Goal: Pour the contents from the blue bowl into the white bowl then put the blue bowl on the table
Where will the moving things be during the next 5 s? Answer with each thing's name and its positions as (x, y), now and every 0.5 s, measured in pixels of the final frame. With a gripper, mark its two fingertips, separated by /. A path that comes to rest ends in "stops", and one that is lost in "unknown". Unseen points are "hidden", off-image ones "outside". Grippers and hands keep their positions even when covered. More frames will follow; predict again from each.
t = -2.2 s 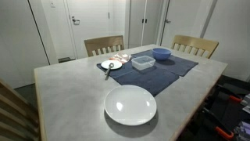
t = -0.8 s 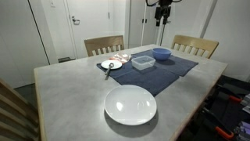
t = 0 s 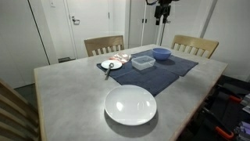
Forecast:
gripper: (164, 23)/(158, 25) (164, 23)/(158, 25) (171, 22)/(164, 24) (183, 22)/(175, 23) (186, 27)/(177, 26) (181, 37)/(173, 35) (177, 42)/(169, 41) (176, 48)/(168, 47) (176, 50)/(168, 50) (175, 51)/(166, 51) (173, 53)/(168, 53)

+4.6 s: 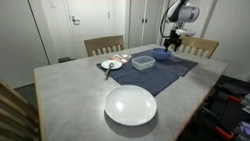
blue bowl: (161, 54) (161, 54) (161, 54) (163, 51) (164, 46) (164, 43) (164, 41) (163, 40) (160, 41) (156, 44) (153, 45)
gripper: (175, 51)/(166, 52) (172, 53)/(168, 54) (169, 52)/(168, 52) (171, 49)/(170, 49) (172, 44)/(172, 44) (174, 39)/(173, 39) (173, 36)/(172, 36) (168, 35)/(168, 35) (166, 34)/(165, 34) (161, 39)/(160, 39) (158, 37)/(158, 38)

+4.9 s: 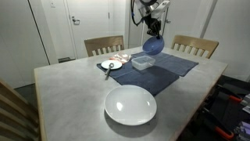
blue bowl: (154, 45) (153, 44) (153, 42) (153, 42) (153, 41) (153, 41) (153, 40) (151, 40) (150, 37) (151, 34) (150, 32)
small brown food pieces: hidden hidden (152, 48) (152, 48) (152, 49) (152, 49) (152, 48) (150, 49) (150, 47) (150, 46) (146, 59)
gripper: (159, 38)/(158, 38) (157, 36)/(157, 37) (156, 34)/(156, 34) (156, 32)/(156, 32) (155, 32)/(154, 32) (153, 31)/(153, 32) (152, 29)/(152, 30) (149, 29)/(149, 29) (147, 26)/(147, 26) (146, 22)/(147, 23) (145, 20)/(145, 21)

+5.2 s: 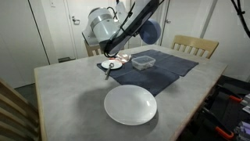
blue bowl: (150, 31) (150, 31) (150, 29) (153, 25) (161, 22) (162, 20) (160, 22) (159, 26) (162, 31) (160, 36) (159, 40)
gripper: (144, 20)/(144, 21) (143, 20)/(143, 21) (144, 18)/(144, 18) (148, 13)/(148, 14) (159, 12)/(159, 12) (165, 11)/(165, 12) (165, 14)/(164, 15) (167, 20)/(167, 20) (172, 26)/(171, 26) (171, 33)/(170, 33) (168, 37)/(167, 37)

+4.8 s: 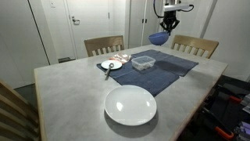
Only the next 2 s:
blue bowl: (159, 38) (158, 43) (157, 47) (158, 52) (160, 55)
gripper: (169, 35)/(168, 35) (168, 41)/(167, 41) (167, 45)/(167, 45) (168, 46)/(167, 46) (171, 45)/(164, 46)

